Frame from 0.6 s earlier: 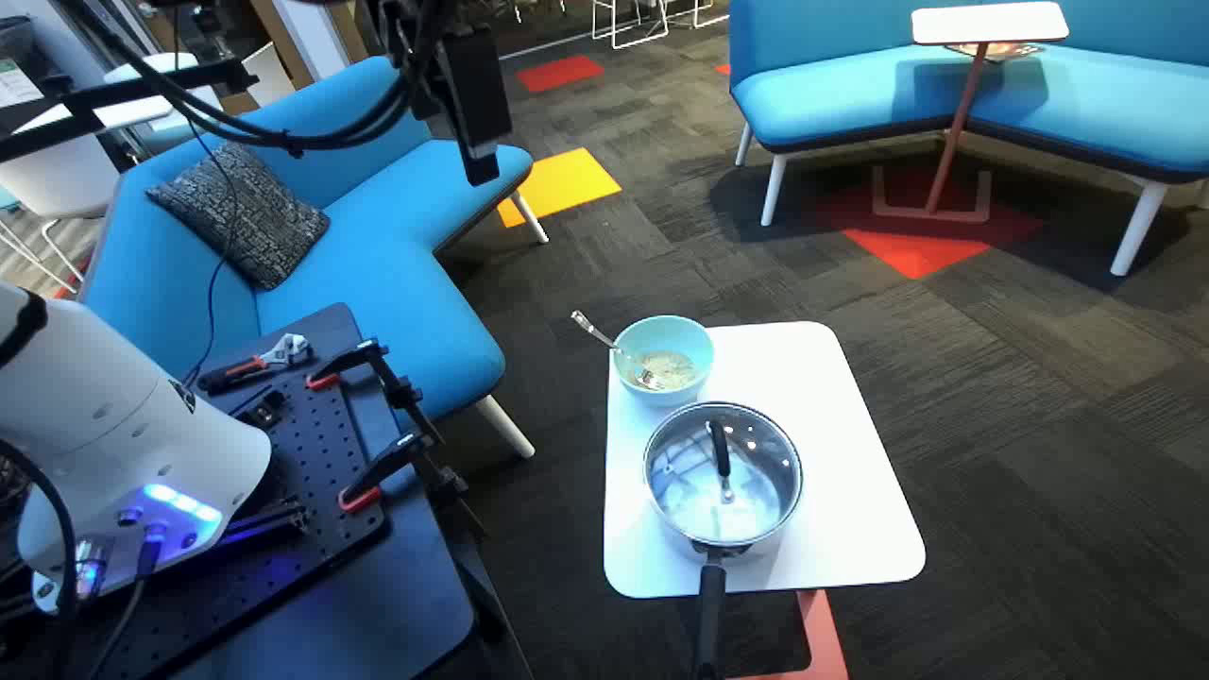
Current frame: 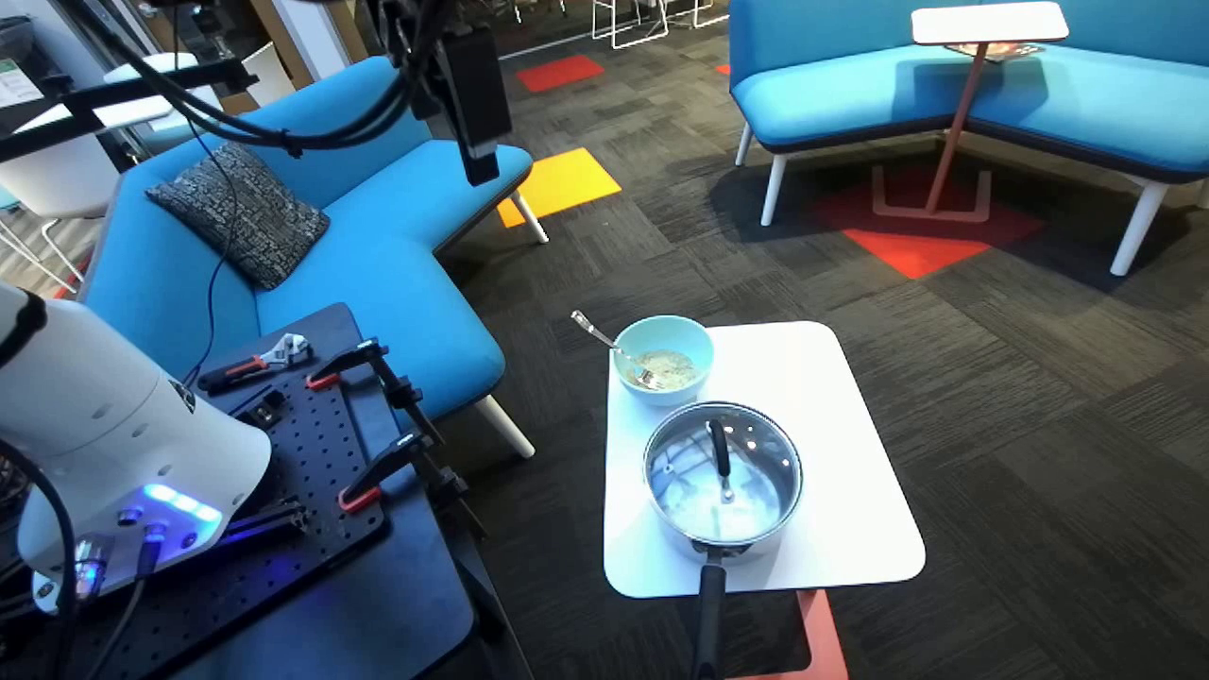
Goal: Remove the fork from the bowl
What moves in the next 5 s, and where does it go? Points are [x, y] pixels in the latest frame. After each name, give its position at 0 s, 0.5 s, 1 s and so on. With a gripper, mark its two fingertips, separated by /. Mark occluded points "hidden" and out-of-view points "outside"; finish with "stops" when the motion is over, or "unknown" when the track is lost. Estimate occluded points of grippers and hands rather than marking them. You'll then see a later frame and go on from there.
gripper: [489, 175]/[435, 117] [493, 162]/[461, 108] [515, 187]/[507, 136] [526, 192]/[526, 137] [591, 267]/[611, 212] [587, 333]/[623, 289] [576, 335]/[613, 297] [575, 339]/[609, 303] [574, 346]/[606, 311] [578, 340]/[596, 320] [588, 332]/[594, 326]

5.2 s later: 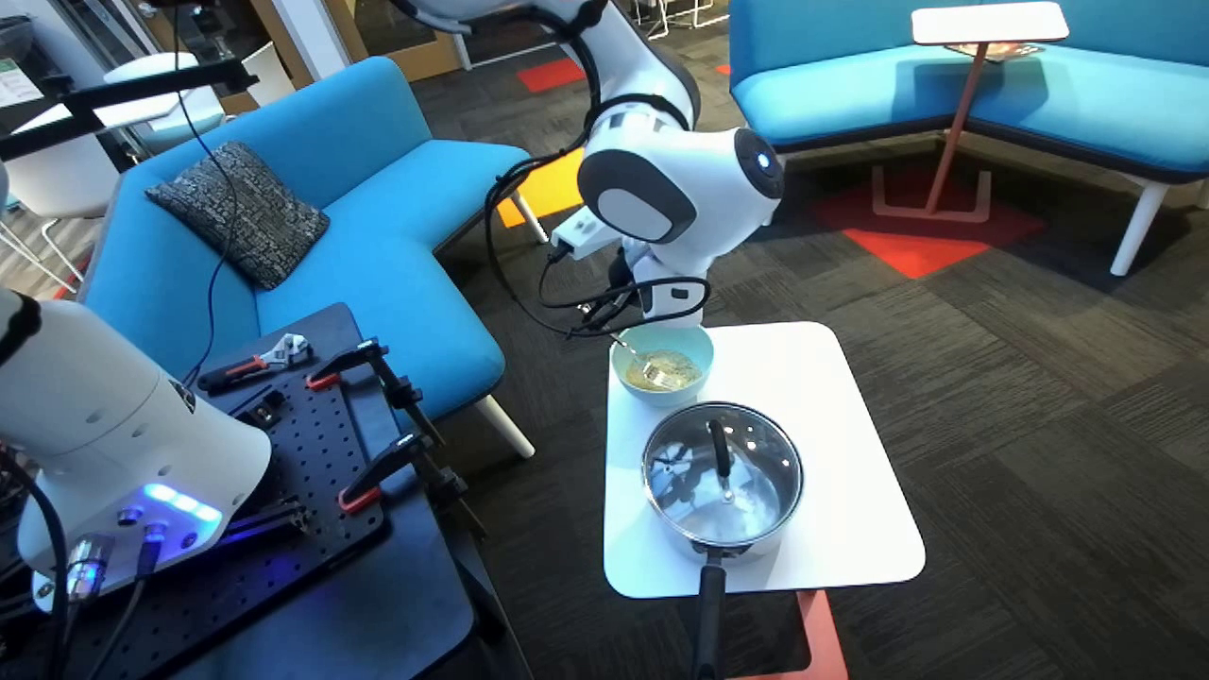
silver metal fork: [629, 349] [608, 318] [587, 286] [650, 266] [727, 248] [789, 254] [785, 324] [776, 352] [777, 372] stops
gripper: [590, 327]/[596, 320] [567, 276]/[574, 268] [533, 236]/[541, 227] [573, 218]/[579, 208] [660, 183]/[665, 173] [733, 238]/[739, 229] [733, 301]/[741, 294] [733, 321]/[741, 316] [743, 342]/[753, 337] [748, 324]/[780, 302] [730, 301]/[772, 262]

